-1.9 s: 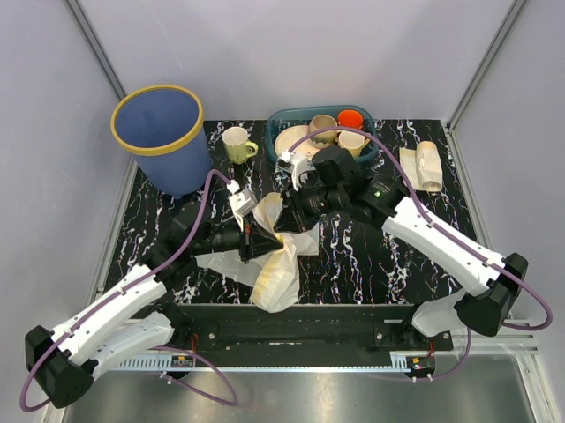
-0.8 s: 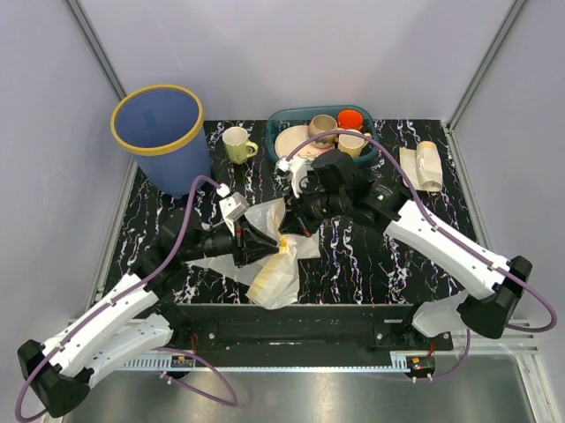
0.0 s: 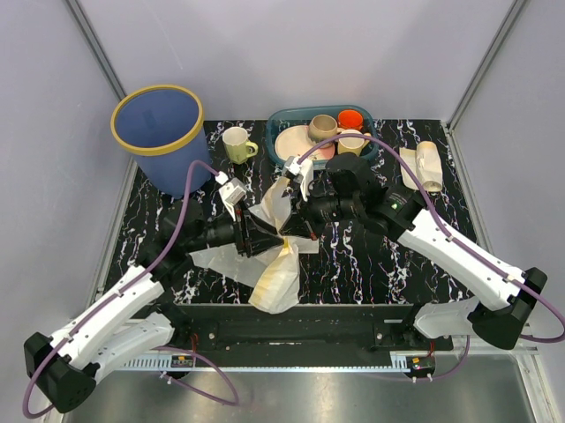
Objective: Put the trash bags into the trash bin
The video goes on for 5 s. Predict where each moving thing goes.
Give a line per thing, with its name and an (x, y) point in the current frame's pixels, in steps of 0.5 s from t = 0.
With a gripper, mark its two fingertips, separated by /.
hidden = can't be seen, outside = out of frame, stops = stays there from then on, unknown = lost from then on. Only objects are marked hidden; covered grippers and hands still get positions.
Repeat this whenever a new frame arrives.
white trash bag with yellow hem: (263, 249) (263, 250) (262, 248) (262, 248) (262, 250) (264, 250) (265, 249) (264, 248) (263, 243) (264, 237) (266, 227)
robot's left gripper: (279, 231)/(283, 239) (282, 231)/(285, 236) (278, 234)/(278, 234) (278, 237)/(278, 237) (276, 236)/(276, 236) (269, 235)/(269, 237) (285, 236)/(287, 244) (289, 238)/(289, 238) (280, 237)/(280, 237) (241, 206)/(241, 206) (246, 198)/(252, 204)
robot's right gripper: (282, 232)/(282, 232) (282, 232)/(282, 232) (290, 229)/(290, 229) (279, 242)/(289, 226) (281, 237)/(281, 237) (304, 226)/(304, 226) (295, 229)/(295, 229) (290, 238)/(290, 238) (295, 237)/(295, 237) (329, 221)/(329, 221) (325, 213)/(325, 213)

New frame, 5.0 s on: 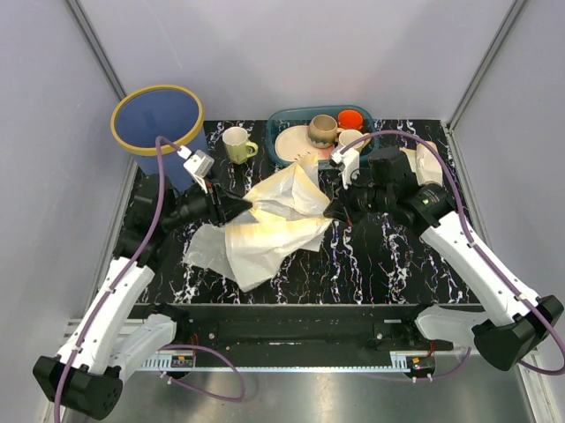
white trash bag with yellow hem: (266, 226) (270, 243) (269, 241) (269, 236) (261, 223) (255, 210) (268, 218) (275, 229) (273, 229) (271, 198) (279, 210)
robot's left gripper: (247, 199)/(251, 202) (242, 237)/(253, 242) (243, 235)/(252, 240) (261, 239)/(268, 241) (267, 231)/(267, 231) (233, 162)/(233, 162) (234, 209)/(249, 211) (239, 249)/(253, 241) (250, 257)/(260, 245) (237, 205)/(237, 205) (244, 207)/(244, 207)
robot's right gripper: (326, 214)/(326, 214) (320, 214)/(320, 214) (316, 212)/(316, 212) (313, 209)/(313, 209) (314, 211)/(314, 211) (331, 226)/(331, 226) (315, 227)/(315, 227) (310, 226)/(310, 226) (306, 224)/(306, 224) (338, 194)/(338, 194) (357, 168)/(357, 168)

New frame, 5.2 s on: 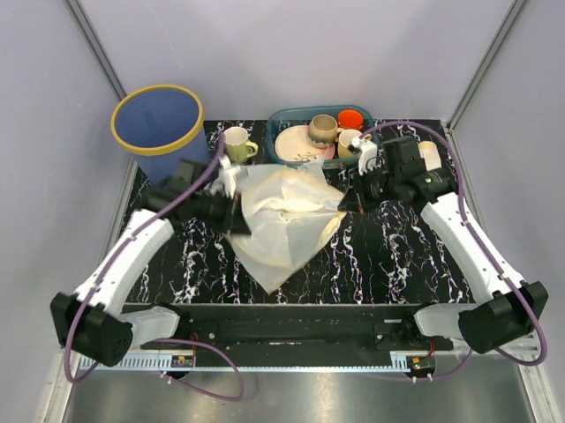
white trash bag with yellow hem: (283, 218) (278, 138) (272, 141) (265, 109) (275, 122) (287, 189) (278, 222) (272, 136) (278, 172) (286, 153) (292, 134)
robot's left gripper: (251, 232)/(251, 232) (261, 191)/(261, 191) (224, 142)/(224, 142) (266, 126)/(266, 126) (281, 212)/(281, 212) (281, 225)/(281, 225) (236, 121)/(236, 121) (252, 206)/(252, 206) (270, 209)/(270, 209) (232, 100)/(232, 100) (274, 172)/(274, 172)
robot's right gripper: (340, 207)/(340, 207) (335, 178)/(335, 178) (349, 133)/(349, 133) (315, 126)/(315, 126) (303, 214)/(303, 214) (321, 222)/(321, 222) (362, 123)/(362, 123) (340, 200)/(340, 200) (327, 203)/(327, 203) (340, 114)/(340, 114) (317, 158)/(317, 158)

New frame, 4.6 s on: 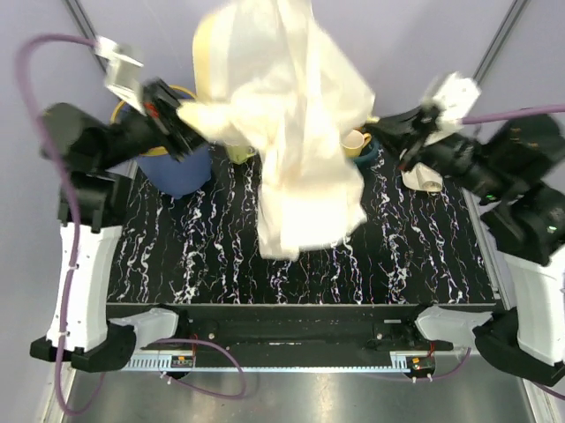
white trash bag with yellow hem: (289, 123) (294, 139) (295, 186) (282, 200) (292, 194) (298, 211) (281, 152) (270, 151) (267, 175) (264, 184) (260, 192)
robot's left gripper: (238, 115)/(238, 115) (255, 154)/(255, 154) (266, 128)/(266, 128) (271, 195)/(271, 195) (271, 262)/(271, 262) (266, 197)/(266, 197) (224, 78)/(224, 78) (256, 195)/(256, 195) (206, 136)/(206, 136) (267, 185)/(267, 185) (252, 149)/(252, 149)
robot's right gripper: (355, 119)/(355, 119) (333, 136)/(333, 136) (322, 149)/(322, 149) (340, 176)/(340, 176) (332, 254)/(332, 254) (332, 183)/(332, 183) (340, 93)/(340, 93) (334, 198)/(334, 198) (378, 142)/(378, 142) (317, 198)/(335, 197) (323, 211)/(340, 214)

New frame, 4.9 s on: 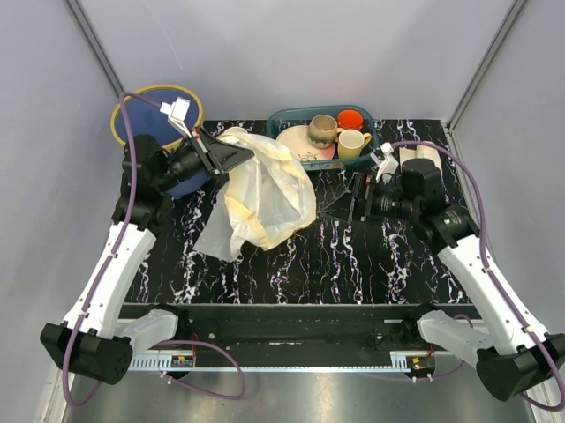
white trash bag with yellow hem: (260, 193) (256, 186) (268, 171) (297, 152) (302, 167) (311, 156) (308, 101) (292, 64) (280, 101) (280, 176) (282, 198)
robot's left gripper: (252, 151)/(252, 151) (251, 141)/(251, 141) (247, 140)/(247, 140) (220, 132)/(220, 132) (262, 144)/(262, 144) (259, 192)/(259, 192) (187, 86)/(187, 86) (279, 221)/(279, 221) (244, 133)/(244, 133) (252, 152)/(252, 152) (277, 238)/(277, 238)
robot's right gripper: (324, 211)/(342, 214) (289, 206)/(303, 214) (288, 195)/(290, 197) (391, 124)/(391, 124) (350, 141)/(350, 141) (333, 193)/(333, 193) (417, 54)/(417, 54) (322, 223)/(322, 223) (348, 148)/(348, 148) (314, 183)/(314, 183) (322, 239)/(322, 239)

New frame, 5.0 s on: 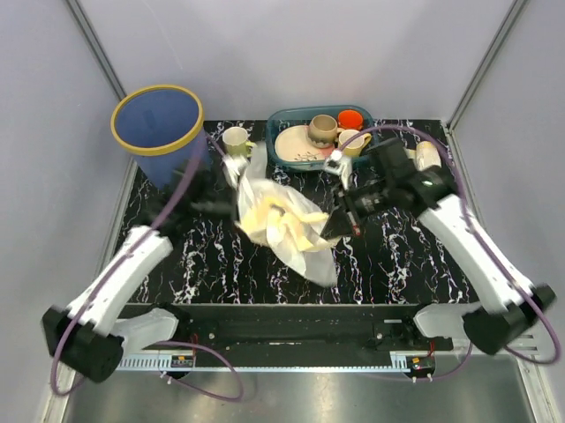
white trash bag with yellow hem: (284, 219) (293, 172) (333, 127) (397, 107) (419, 126) (417, 156) (416, 186) (416, 194) stops
blue trash bin: (163, 142) (163, 142) (163, 142) (163, 142) (164, 143) (166, 146) (167, 149) (204, 176) (251, 208) (268, 213) (269, 216)
yellow bin rim ring: (157, 120) (157, 120) (157, 120) (157, 120) (157, 120) (158, 121) (159, 122) (193, 150) (248, 188) (265, 188) (259, 171)
robot's left gripper: (275, 227)/(275, 227) (236, 143)/(236, 143) (292, 140)/(292, 141) (278, 126)/(293, 130) (209, 116)/(232, 136) (166, 129)/(185, 152) (178, 147)/(178, 148) (210, 186)/(210, 188) (258, 238)/(258, 241) (266, 229)/(266, 234) (264, 229)/(264, 232)
robot's right gripper: (323, 235)/(323, 235) (362, 149)/(362, 149) (390, 111)/(390, 111) (518, 55)/(518, 55) (432, 108)/(432, 108) (402, 161)/(402, 161) stops

